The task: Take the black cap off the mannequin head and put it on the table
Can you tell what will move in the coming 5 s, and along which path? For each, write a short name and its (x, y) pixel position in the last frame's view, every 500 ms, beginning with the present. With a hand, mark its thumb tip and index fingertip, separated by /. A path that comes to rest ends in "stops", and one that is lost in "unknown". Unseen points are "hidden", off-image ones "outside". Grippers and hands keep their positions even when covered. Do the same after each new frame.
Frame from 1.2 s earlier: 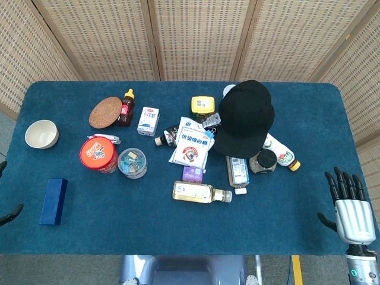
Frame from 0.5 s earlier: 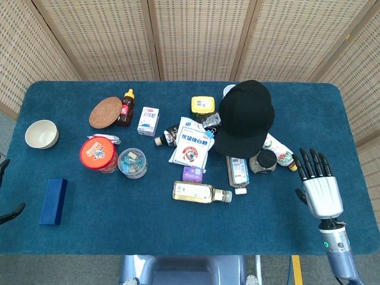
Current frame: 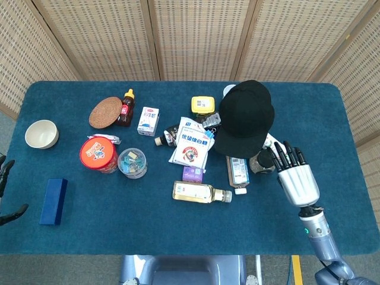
black baseball cap: (245, 119) (245, 119) (245, 120) (243, 119) (245, 102) (255, 80) (223, 89) (185, 116) (183, 131) (186, 138) (183, 146)
left robot hand: (27, 205)/(14, 161) (28, 204)/(16, 160) (29, 203)/(16, 159) (29, 203)/(17, 159) (30, 203)/(17, 159) (30, 203)/(17, 159) (28, 203)/(16, 159) (23, 204)/(9, 159) (22, 205)/(8, 160) stops
right robot hand: (278, 178)/(268, 148) (256, 162)/(249, 144) (244, 156)/(238, 142) (240, 152)/(235, 142) (237, 130)/(232, 122) (243, 110)/(238, 99) (218, 124)/(213, 115) (181, 149)/(174, 142) (182, 160)/(173, 148) (225, 171)/(216, 144) (292, 186)/(288, 148)

